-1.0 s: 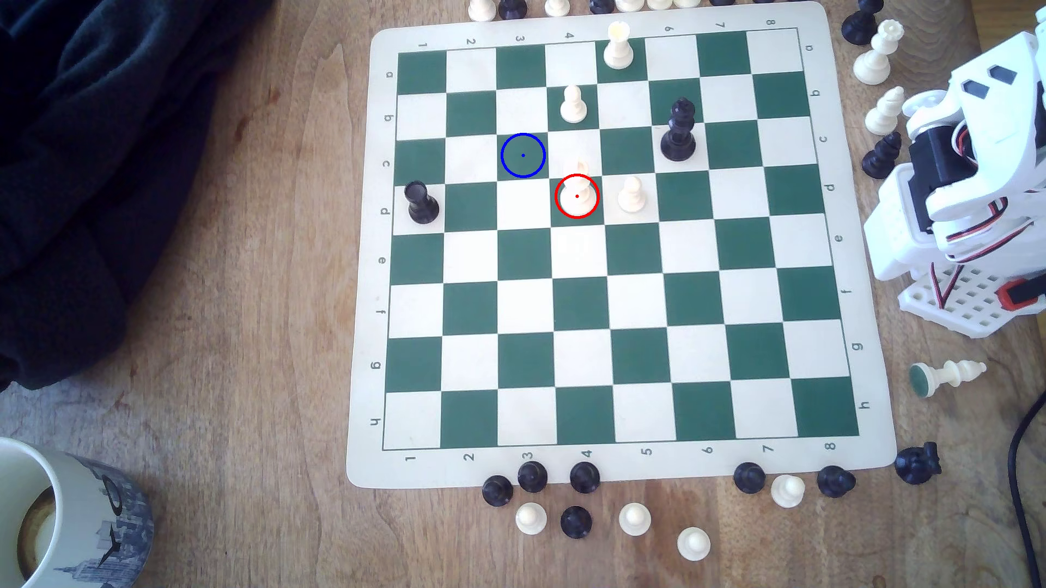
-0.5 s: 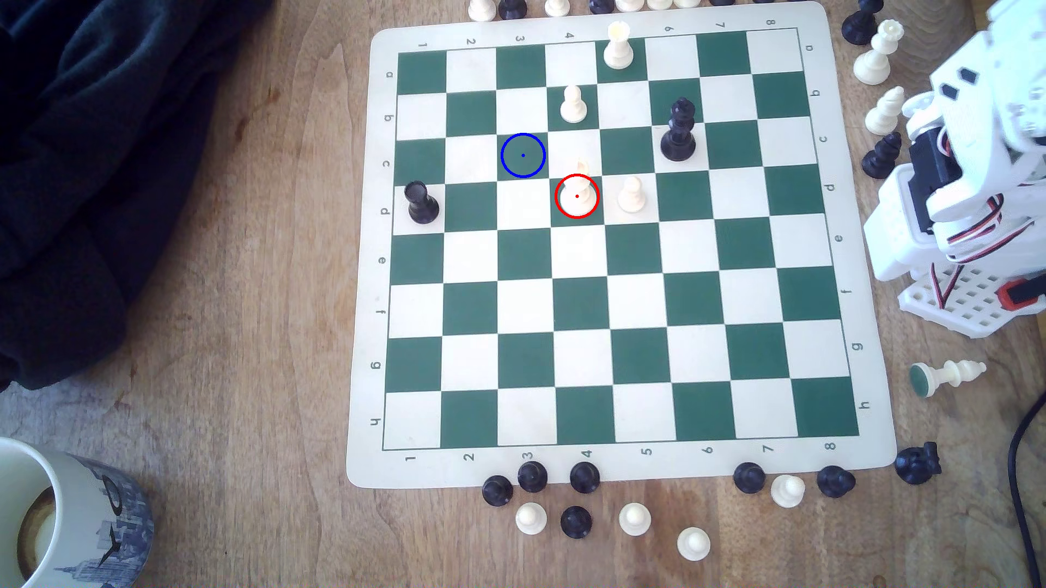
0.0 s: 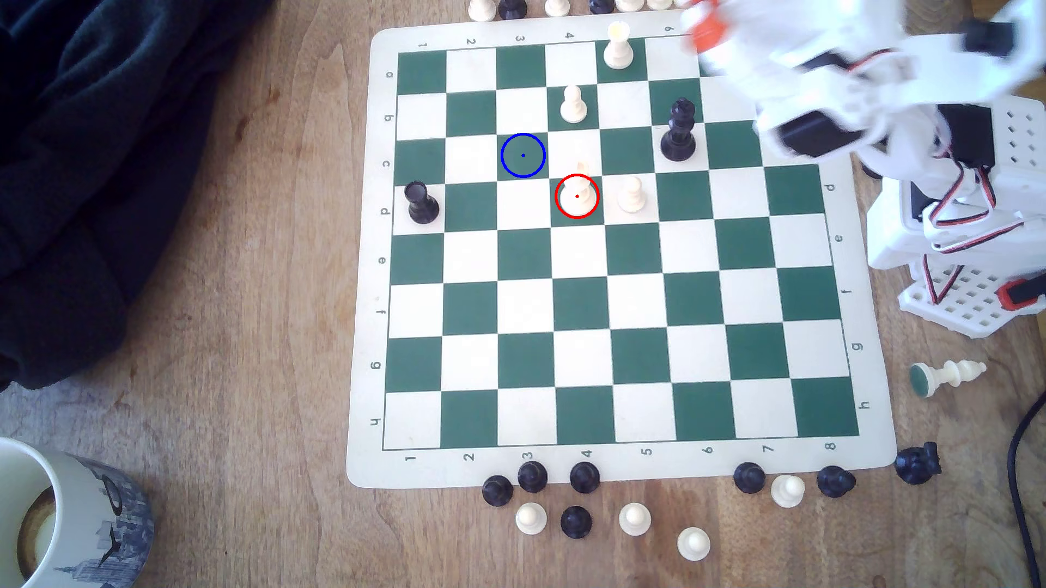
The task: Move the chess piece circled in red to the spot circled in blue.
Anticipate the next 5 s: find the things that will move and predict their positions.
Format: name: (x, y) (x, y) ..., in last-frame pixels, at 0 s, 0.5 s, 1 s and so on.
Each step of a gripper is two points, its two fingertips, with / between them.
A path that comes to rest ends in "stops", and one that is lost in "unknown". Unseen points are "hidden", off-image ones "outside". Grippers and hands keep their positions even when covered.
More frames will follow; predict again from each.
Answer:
white chess king: (579, 188) (579, 188) (579, 188) (579, 188) (579, 188) (579, 188) (579, 188) (579, 188) (579, 188) (581, 187) (562, 160)
gripper: (640, 53)/(641, 52) (608, 157)/(608, 156) (649, 147)/(649, 143) (639, 177)/(644, 152) (610, 175)/(617, 141) (601, 182)/(610, 142) (584, 184)/(593, 144) (580, 186)/(588, 149) (575, 188)/(581, 154) (575, 188)/(577, 178) (561, 175)/(563, 165)

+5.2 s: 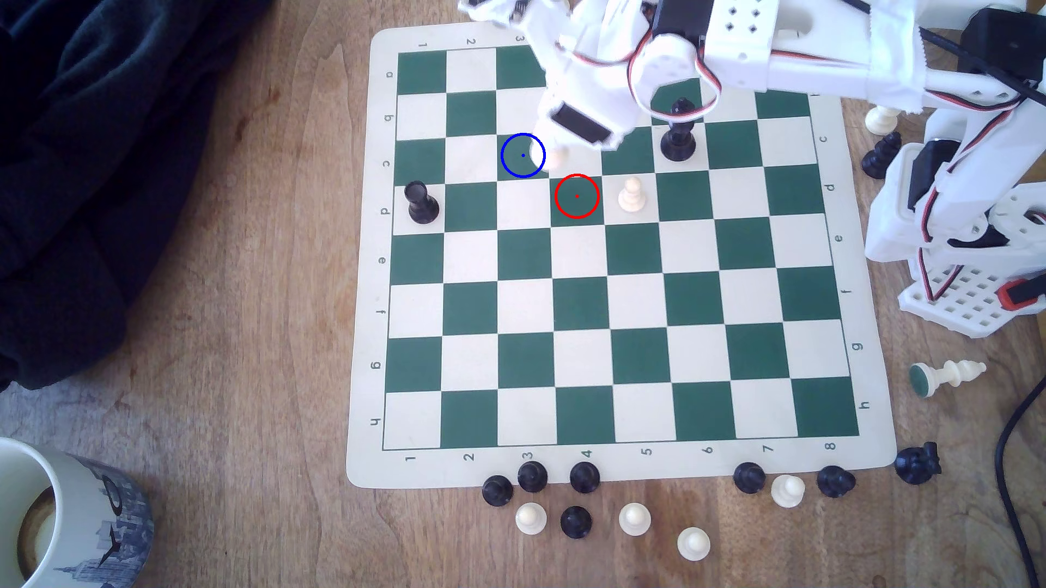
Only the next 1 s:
white chess king: (549, 142) (532, 141) (521, 140)
gripper: (546, 148)/(549, 138) (523, 140)/(526, 131) (518, 150)/(520, 141)

